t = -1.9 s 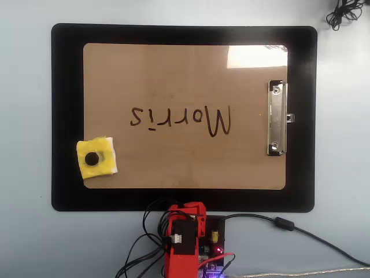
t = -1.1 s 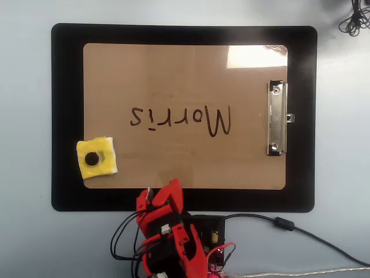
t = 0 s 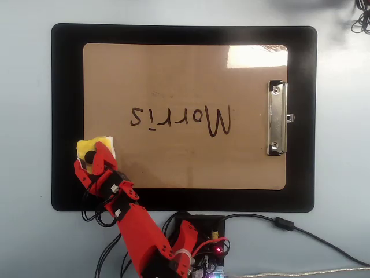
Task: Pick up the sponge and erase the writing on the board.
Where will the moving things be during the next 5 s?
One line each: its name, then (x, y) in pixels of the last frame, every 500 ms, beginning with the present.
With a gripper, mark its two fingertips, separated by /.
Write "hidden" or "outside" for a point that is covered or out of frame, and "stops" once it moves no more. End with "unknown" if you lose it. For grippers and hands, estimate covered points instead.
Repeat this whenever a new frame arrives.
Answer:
yellow sponge with black knob: (97, 156) (97, 159) (136, 167) (195, 159) (230, 142) (239, 124) (235, 116) (227, 111) (231, 117) (224, 137) (216, 130)
red robot gripper: (78, 159)/(97, 142) (82, 154)/(91, 144) (126, 154)/(135, 149) (192, 141)/(201, 143) (232, 124)/(240, 128) (242, 106)/(250, 110) (237, 99)/(245, 102) (230, 94)/(237, 97) (235, 101)/(242, 104) (226, 121)/(234, 124) (217, 114)/(225, 117)

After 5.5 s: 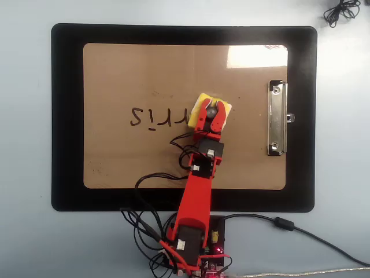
yellow sponge with black knob: (210, 114) (206, 106) (200, 117) (191, 137) (185, 129) (179, 120) (171, 125) (162, 130) (151, 124) (139, 115) (149, 144)
red robot gripper: (210, 99)/(218, 101) (206, 91)/(214, 92) (199, 102)/(207, 103) (189, 122)/(197, 123) (182, 114)/(191, 114) (175, 105)/(184, 105) (165, 110)/(174, 110) (155, 115)/(164, 114) (143, 110)/(151, 107) (129, 102)/(138, 98) (139, 131)/(148, 128)

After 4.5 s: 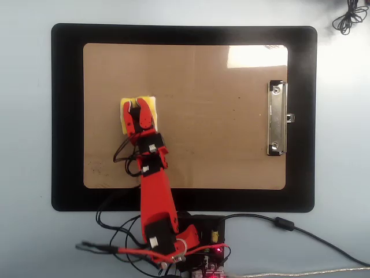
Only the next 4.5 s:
yellow sponge with black knob: (139, 115) (149, 144) (127, 109) (116, 133) (106, 158) (97, 161) stops
red robot gripper: (129, 102)/(138, 98) (139, 131)/(148, 128) (116, 97)/(124, 93) (104, 120)/(113, 116) (93, 144)/(102, 139) (84, 148)/(92, 143) (78, 154)/(95, 145) (96, 167)/(117, 157) (130, 184)/(145, 177) (163, 201)/(173, 197)

